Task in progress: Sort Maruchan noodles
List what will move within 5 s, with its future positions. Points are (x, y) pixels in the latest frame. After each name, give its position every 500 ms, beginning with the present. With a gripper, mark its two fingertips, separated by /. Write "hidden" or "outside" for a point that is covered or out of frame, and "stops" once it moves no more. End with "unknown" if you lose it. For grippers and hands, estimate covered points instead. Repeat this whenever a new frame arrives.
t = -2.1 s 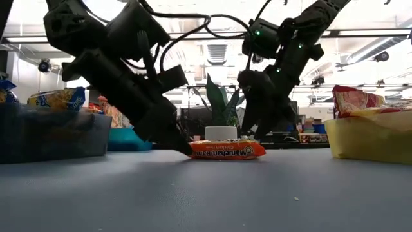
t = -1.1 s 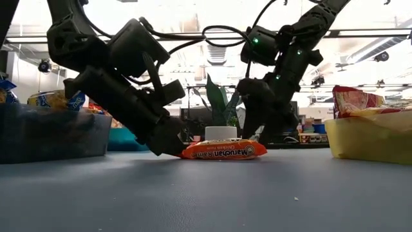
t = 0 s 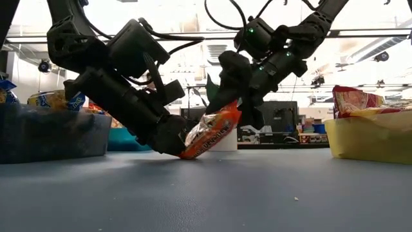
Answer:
orange Maruchan ramen packet: (212, 131) (214, 130) (215, 126) (219, 105) (223, 90) (225, 96) (225, 96) (220, 93) (187, 79) (155, 66) (134, 85)
robot's left gripper: (185, 160)/(185, 160) (188, 157)/(188, 157) (178, 127)/(178, 127) (184, 79)/(184, 79) (189, 64)/(190, 55) (200, 88)/(205, 81) (214, 93)/(219, 89) (215, 91)/(218, 88) (207, 80)/(210, 77) (154, 59)/(159, 60) (123, 77)/(129, 79)
robot's right gripper: (208, 114)/(217, 130) (209, 117)/(215, 126) (210, 114)/(213, 120) (217, 86)/(218, 92) (235, 83)/(232, 86) (235, 83)/(233, 85) (236, 85)/(233, 87) (235, 80)/(232, 86) (242, 59)/(236, 70) (250, 27)/(245, 40) (247, 37)/(244, 48)

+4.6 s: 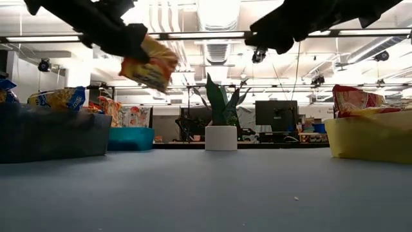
orange Maruchan ramen packet: (149, 63) (130, 91) (115, 114) (121, 116) (123, 115) (125, 114) (124, 115) (123, 115) (124, 113) (141, 121) (144, 123)
robot's left gripper: (144, 59)/(149, 59) (120, 83)/(126, 85) (116, 102)/(122, 104) (117, 103)/(124, 105) (120, 99)/(129, 103) (121, 90)/(130, 94) (119, 93)/(127, 97) (123, 95)/(123, 95) (128, 87)/(128, 87) (128, 92)/(130, 93) (134, 96)/(138, 98)
robot's right gripper: (250, 28)/(245, 41) (247, 37)/(243, 48) (246, 36)/(243, 47) (246, 35)/(243, 47) (246, 34)/(243, 48) (247, 37)/(245, 51) (249, 40)/(246, 54) (249, 40)/(246, 54) (249, 41)/(246, 54) (254, 48)/(251, 62) (262, 67)/(260, 80)

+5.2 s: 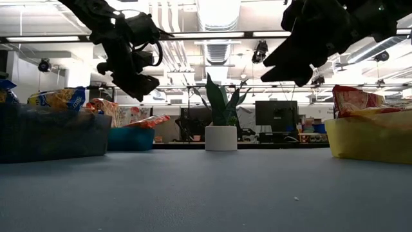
orange Maruchan ramen packet: (145, 124) (145, 124) (145, 124) (145, 124) (144, 124) (143, 124) (142, 122) (136, 114) (126, 109) (124, 115) (119, 115)
robot's left gripper: (134, 97)/(140, 100) (138, 103)/(151, 107) (151, 106)/(160, 113) (156, 112)/(163, 122) (156, 116)/(165, 125) (148, 116)/(155, 123) (150, 117)/(151, 117) (142, 94)/(142, 94) (126, 91)/(126, 91) (122, 99)/(122, 99) (111, 97)/(115, 99)
robot's right gripper: (263, 66)/(261, 79) (265, 55)/(262, 70) (265, 53)/(261, 69) (264, 64)/(262, 72) (269, 77)/(268, 83) (269, 76)/(267, 83) (269, 76)/(267, 83) (270, 76)/(269, 83) (268, 72)/(266, 80) stops

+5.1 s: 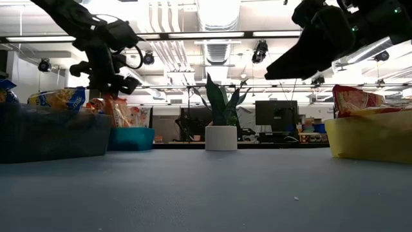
orange Maruchan ramen packet: (118, 115) (119, 114) (120, 114) (127, 117) (144, 124) stops
robot's left gripper: (110, 96)/(114, 98) (110, 86)/(118, 87) (116, 75)/(117, 73) (109, 54)/(109, 54) (111, 47)/(111, 47) (109, 56)/(109, 56) (97, 48)/(97, 48) (96, 49)/(96, 49) (97, 66)/(97, 66) stops
robot's right gripper: (267, 72)/(265, 78) (262, 68)/(259, 71) (260, 70)/(256, 73) (284, 35)/(278, 41) (299, 32)/(294, 38) (302, 33)/(295, 40) (312, 32)/(304, 40) (319, 36)/(311, 44) (323, 38)/(317, 44) (318, 53)/(316, 57) (319, 72)/(318, 77)

